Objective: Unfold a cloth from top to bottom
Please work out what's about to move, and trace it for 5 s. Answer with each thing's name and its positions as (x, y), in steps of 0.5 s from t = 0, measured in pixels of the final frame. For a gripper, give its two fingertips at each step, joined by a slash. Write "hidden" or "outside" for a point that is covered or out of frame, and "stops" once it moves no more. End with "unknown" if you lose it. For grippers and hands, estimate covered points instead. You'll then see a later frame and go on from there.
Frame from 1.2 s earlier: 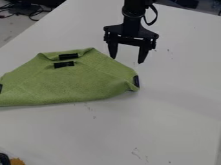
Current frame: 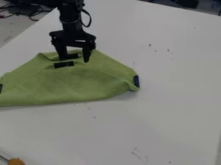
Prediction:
green cloth: (67, 80) (67, 80) (67, 80) (66, 79) (64, 78) (64, 78) (64, 77) (65, 77) (70, 80) (68, 88) (69, 96)
black robot gripper: (62, 60)/(86, 62) (59, 65)/(80, 68) (55, 68)/(74, 70) (56, 67)/(70, 69) (57, 66)/(65, 68) (59, 62)/(66, 63) (60, 59)/(66, 60) (60, 60)/(66, 62) (63, 75)/(71, 77) (60, 109)/(72, 108) (51, 122)/(79, 119)

